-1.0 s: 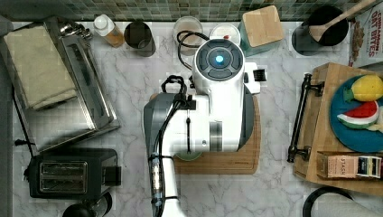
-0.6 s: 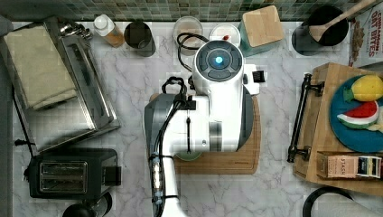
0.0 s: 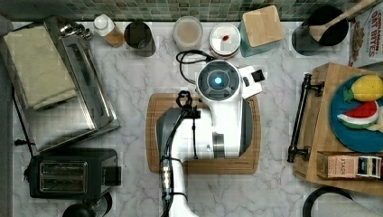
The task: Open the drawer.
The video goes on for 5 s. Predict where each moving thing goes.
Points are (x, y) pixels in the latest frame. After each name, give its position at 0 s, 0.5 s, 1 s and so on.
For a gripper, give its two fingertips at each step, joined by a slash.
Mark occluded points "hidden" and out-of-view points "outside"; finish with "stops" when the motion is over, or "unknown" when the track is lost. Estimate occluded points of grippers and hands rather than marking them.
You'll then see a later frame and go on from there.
gripper: (238, 105)/(212, 93) (267, 119)/(239, 115) (306, 122)/(278, 113) (310, 117)/(282, 112) (313, 119)/(285, 117) (313, 116)/(286, 111) (310, 114)/(283, 105) (314, 115)/(288, 108) (313, 118)/(288, 109) (303, 123)/(279, 116) (300, 127)/(276, 121)

